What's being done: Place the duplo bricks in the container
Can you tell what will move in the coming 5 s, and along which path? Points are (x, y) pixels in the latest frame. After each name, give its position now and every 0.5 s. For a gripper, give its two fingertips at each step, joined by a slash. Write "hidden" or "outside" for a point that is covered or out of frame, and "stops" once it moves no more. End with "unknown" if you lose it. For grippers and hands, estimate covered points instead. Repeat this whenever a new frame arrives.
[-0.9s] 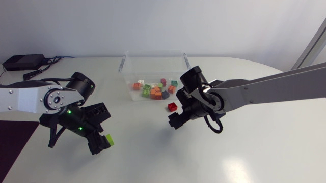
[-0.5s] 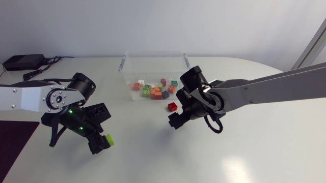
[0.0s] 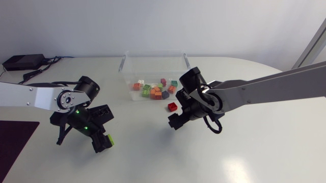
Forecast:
lime green duplo brick: (108, 140) (108, 139) (108, 120) (107, 100) (114, 92) (125, 91) (136, 91) (139, 91) stops
red duplo brick: (173, 107) (173, 107) hidden hidden hidden hidden (176, 68) hidden hidden (172, 94) (172, 94)
robot's left gripper: (105, 134)/(111, 149) (108, 139)/(111, 146) (107, 126)/(110, 132) (108, 108)/(112, 113) (115, 73)/(121, 76) (128, 61)/(134, 63) (132, 55)/(147, 59) (115, 66)/(133, 78) (123, 109)/(133, 130) (139, 145)/(142, 174) (148, 172)/outside
robot's right gripper: (173, 124)/(189, 114) (171, 122)/(187, 113) (167, 114)/(182, 107) (169, 112)/(178, 107) (175, 109)/(181, 107) (177, 95)/(184, 92) (176, 78)/(182, 76) (169, 65)/(176, 63) (164, 61)/(173, 58) (186, 56)/(207, 50) (214, 86)/(234, 78)

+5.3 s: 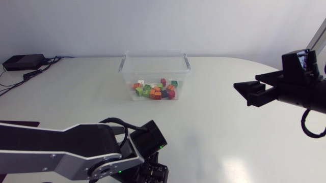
red duplo brick: hidden hidden (150, 143) (146, 99) (141, 53) (142, 61) (146, 75) (148, 84) stops
robot's left gripper: (156, 175)/outside outside (147, 158)/(146, 166) (145, 83)/(148, 88) (139, 54)/(144, 57) (141, 56)/(145, 58) (136, 53)/(150, 60) (98, 35)/(119, 44) (63, 43)/(90, 52) (31, 59)/(63, 67) (26, 85)/(59, 91)
robot's right gripper: (232, 89)/(255, 81) (262, 93)/(291, 86) (288, 96)/outside (270, 108)/(304, 103) (249, 118)/(281, 111) (250, 118)/(282, 110) (248, 124)/(278, 115) (241, 126)/(270, 114) (251, 112)/(280, 109) stops

